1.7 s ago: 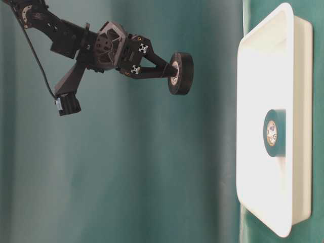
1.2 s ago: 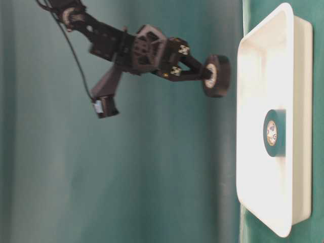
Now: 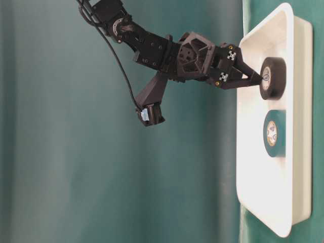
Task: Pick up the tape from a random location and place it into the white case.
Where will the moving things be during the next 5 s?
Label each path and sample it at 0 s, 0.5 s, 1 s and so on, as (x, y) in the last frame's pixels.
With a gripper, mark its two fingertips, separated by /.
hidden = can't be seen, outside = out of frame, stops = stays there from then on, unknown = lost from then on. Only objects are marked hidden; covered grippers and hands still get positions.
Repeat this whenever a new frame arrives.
right gripper: (263, 79)/(261, 79) (226, 76)/(223, 75) (192, 74)/(188, 73) (201, 93)/(186, 92) (176, 77)/(159, 81) (125, 28)/(127, 16) outside outside outside outside outside

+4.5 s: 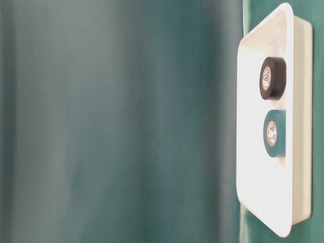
left gripper: outside outside outside outside (168, 216)/(158, 208) (183, 215)/(176, 208) (202, 215)/(198, 208) (205, 214)/(202, 208) (205, 214)/(202, 208) (223, 213)/(220, 207) (290, 209)/(287, 203)

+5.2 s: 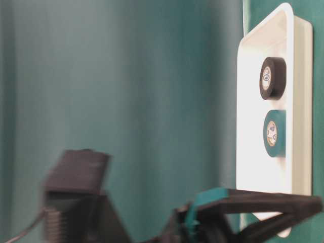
blue tape roll: hidden hidden hidden hidden hidden (261, 235) (157, 237) (128, 237) (103, 237) stops
left gripper: (322, 206)/(319, 201) outside outside outside outside (270, 234)/(265, 227) (169, 239)/(166, 231) (143, 241)/(141, 232) (121, 241)/(119, 233) stops

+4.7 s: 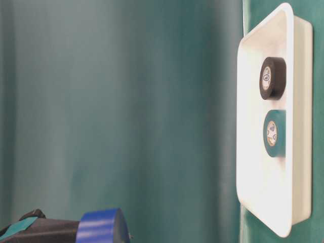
blue tape roll: (103, 237) (103, 235) (131, 206) (142, 196) (142, 197) (141, 199) (144, 175) (145, 166) (145, 166) (156, 166) (185, 168)
left gripper: (121, 241)/(119, 233) (121, 239)/(119, 231) (142, 206)/(140, 198) (148, 199)/(147, 194) (148, 201)/(146, 197) (147, 202)/(145, 198) (149, 178)/(148, 174) (150, 169)/(149, 165) (150, 169)/(149, 165) (161, 169)/(159, 165) (190, 171)/(187, 168)

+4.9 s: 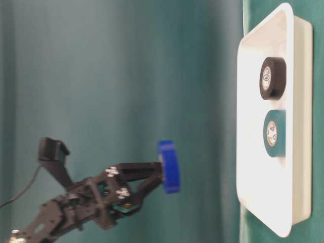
blue tape roll: (169, 167) (238, 174) (244, 173) (255, 173) (268, 174) stops
left gripper: (174, 170)/(172, 166) (242, 176)/(240, 173) (249, 175)/(246, 172) (252, 173)/(249, 170) (252, 171)/(250, 168) (223, 167)/(221, 163) (209, 160)/(205, 156) (210, 161)/(205, 155) (193, 172)/(185, 162) (176, 183)/(164, 170) (141, 204)/(131, 194)

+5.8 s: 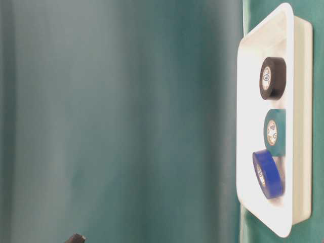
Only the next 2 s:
left gripper: (84, 238)/(77, 234) (93, 240)/(84, 236) outside outside outside

